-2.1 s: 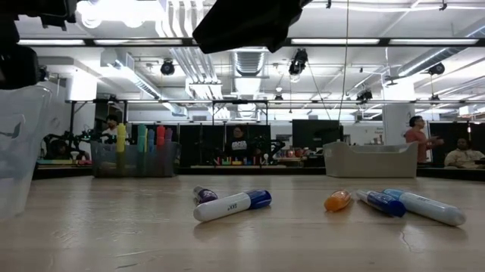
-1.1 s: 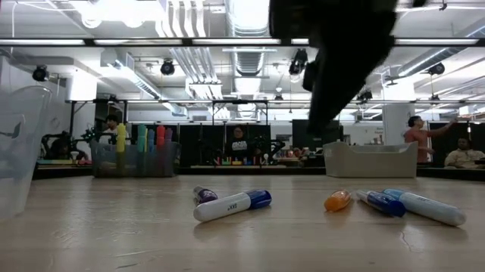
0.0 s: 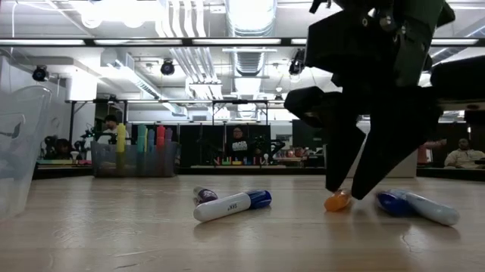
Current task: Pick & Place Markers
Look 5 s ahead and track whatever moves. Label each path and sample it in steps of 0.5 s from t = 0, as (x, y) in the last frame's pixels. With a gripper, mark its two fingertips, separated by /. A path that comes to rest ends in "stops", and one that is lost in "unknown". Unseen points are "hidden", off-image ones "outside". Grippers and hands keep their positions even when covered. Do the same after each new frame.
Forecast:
orange-capped marker: (339, 199) (314, 195) (219, 77) hidden hidden hidden hidden hidden hidden hidden hidden
blue-capped marker: (391, 202) (395, 203) (395, 203) (395, 203) (395, 203) (395, 203) (395, 203) (395, 203) (392, 203) (388, 203) (328, 202)
robot's right gripper: (355, 198)/(334, 193) (322, 212)/(318, 211) (216, 87)/(215, 89) outside outside outside (239, 20)/(230, 43) (249, 56)/(239, 74) (329, 119)/(307, 129) (390, 187)/(364, 187) (390, 210)/(368, 207)

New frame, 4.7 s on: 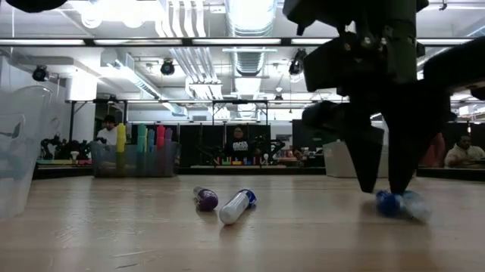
blue-capped marker: (386, 202) (299, 202) (212, 202) (140, 203) (127, 205) (115, 206) (105, 208) stops
teal-capped marker: (415, 205) (414, 205) (414, 205) (412, 204) (405, 203) (397, 201) (378, 188) (310, 125) (242, 63) (188, 12) (187, 8)
robot's right gripper: (398, 195)/(372, 193) (379, 212)/(364, 210) (330, 176)/(328, 176) (258, 62)/(257, 62) (285, 136)/(264, 144) (450, 211)/(395, 204) (425, 233)/(397, 225) (318, 173)/(314, 173) (198, 28)/(198, 30) (179, 6)/(179, 9) (179, 6)/(179, 9)

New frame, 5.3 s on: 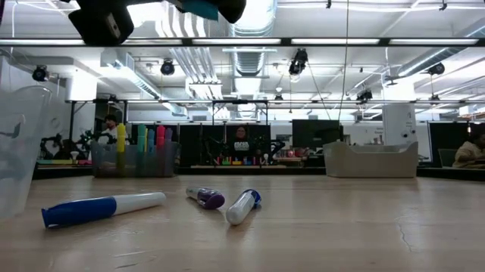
blue-capped marker: (243, 206) (243, 206) (243, 206) (243, 206) (243, 206) (239, 190) (233, 169) (227, 148) (186, 29) (173, 0) (174, 0)
robot's right gripper: (181, 0)/(181, 8) (215, 34)/(208, 50) (231, 66)/(222, 78) (259, 80)/(238, 90) (247, 124)/(222, 120) (262, 176)/(236, 167) (278, 215)/(253, 207) (276, 195)/(272, 194) (209, 38)/(208, 40) outside/(185, 0) (186, 1)/(186, 3)

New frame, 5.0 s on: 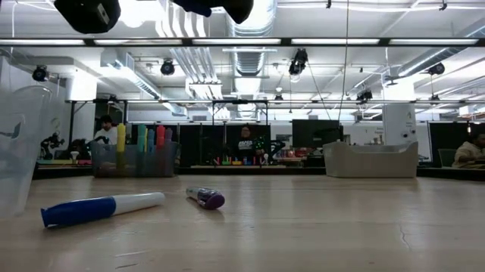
purple-capped marker: (205, 197) (205, 197) (205, 197) (205, 197) (205, 197) (205, 197) (207, 197) (216, 195) (220, 195) hidden hidden
robot's right gripper: (186, 1)/(186, 3) outside/(185, 0) (213, 34)/(210, 42) (205, 52)/(205, 63) (200, 90)/(209, 101) (203, 145)/(218, 153) (188, 159)/(204, 167) (204, 202)/(214, 202) (224, 210)/(226, 208) (217, 56)/(219, 56) outside

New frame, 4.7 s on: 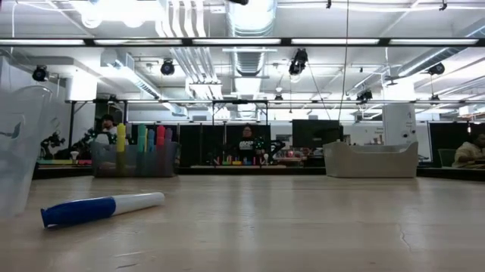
blue-capped marker: (105, 208) (105, 208) (105, 208) (105, 208) (105, 208) (105, 208) (105, 208) (105, 207) (105, 204) (109, 203) (173, 125)
robot's right gripper: outside outside outside outside outside (197, 6)/(204, 13) (171, 68)/(160, 76) (156, 150)/(142, 147) (154, 205)/(139, 196) (170, 212)/(169, 211) (212, 126)/(211, 127)

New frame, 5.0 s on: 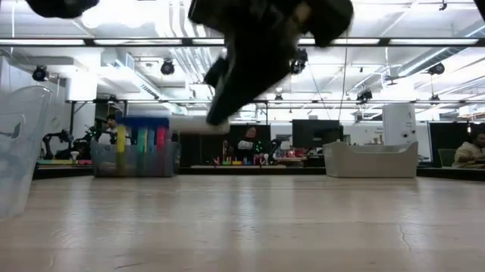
blue-capped marker: (173, 125) (166, 56) (155, 50) (138, 186) (137, 189) (137, 192) (142, 194) (153, 160) (161, 76) (170, 7) (177, 1)
robot's right gripper: (212, 126)/(211, 127) (194, 10)/(194, 12) (183, 7)/(183, 9) (183, 7)/(183, 7) (168, 92)/(161, 95) (147, 176)/(136, 162) (153, 204)/(140, 195) (198, 223)/(196, 223) (183, 96)/(181, 98) outside outside

